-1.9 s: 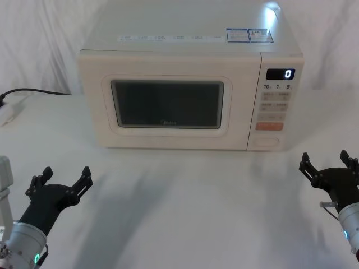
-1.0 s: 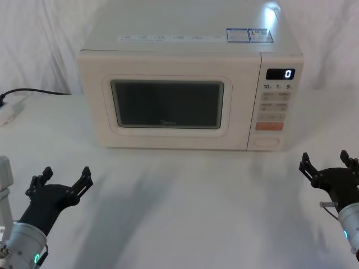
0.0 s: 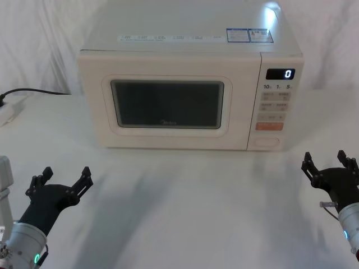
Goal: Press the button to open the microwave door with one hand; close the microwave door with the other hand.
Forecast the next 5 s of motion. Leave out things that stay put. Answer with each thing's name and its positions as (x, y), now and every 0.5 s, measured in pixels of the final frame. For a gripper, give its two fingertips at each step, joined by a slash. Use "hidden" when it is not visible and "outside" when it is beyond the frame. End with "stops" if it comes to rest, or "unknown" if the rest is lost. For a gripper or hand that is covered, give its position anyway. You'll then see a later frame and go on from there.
robot's right gripper: (307, 150)/(339, 149) (315, 150)/(331, 150) (324, 152)/(325, 152) (324, 152)/(325, 152) (316, 142)/(317, 142) (289, 138)/(290, 137) (275, 142)/(276, 141) (269, 144)/(270, 144) (265, 143)/(266, 143) (266, 140)/(267, 140) (266, 137)/(267, 136)

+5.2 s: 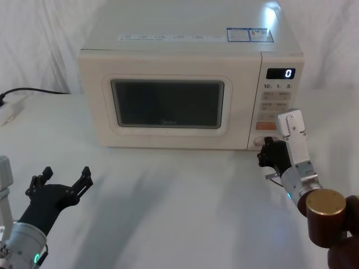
microwave door: (170, 100) (170, 101) (163, 118) (140, 147) (119, 157) (116, 157) stops
robot's right gripper: (266, 136)/(267, 136) (266, 135)/(267, 135) (265, 133)/(266, 133) (266, 132)/(267, 132) (268, 141)/(268, 141) (275, 143)/(276, 142) (309, 142)/(310, 142) (323, 141)/(333, 141) (312, 144)/(338, 141) (308, 145)/(341, 141) (308, 145)/(342, 141)

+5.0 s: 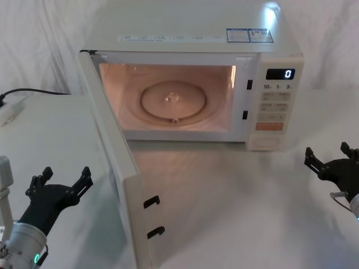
robot's left gripper: (49, 168)/(84, 167) (49, 168)/(84, 167) (49, 168)/(84, 167) (50, 168)/(84, 167) (57, 167)/(77, 167) (64, 169)/(68, 169) (67, 167)/(68, 167) (64, 164)/(66, 164) (50, 161)/(51, 161) (51, 152)/(52, 152) (76, 137)/(77, 137)

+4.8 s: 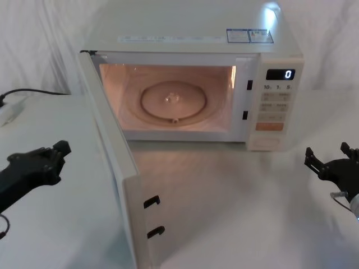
microwave door: (116, 157) (123, 155) (131, 153) (142, 145) (153, 137) (162, 128) (166, 121) (169, 115) (170, 109) (171, 105) (171, 103)
robot's left gripper: (65, 142)/(66, 142) (90, 130)/(91, 130) (114, 121)/(115, 121) (129, 110)/(130, 110) (144, 103)/(145, 103) (149, 96)/(150, 96) (161, 89)/(162, 89) (168, 85)/(169, 85) (170, 78)/(171, 78) (168, 74)/(169, 75) (170, 73)/(171, 73)

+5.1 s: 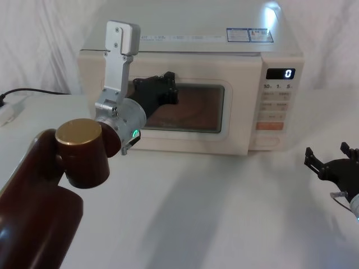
robot's left gripper: (170, 73)/(171, 73) (170, 72)/(171, 72) (170, 72)/(171, 72) (171, 71)/(172, 72) (168, 72)/(169, 72) (155, 73)/(156, 73) (120, 95)/(135, 100) (78, 126)/(111, 135) (62, 145)/(98, 154) (55, 158)/(91, 164) (55, 158)/(91, 165)

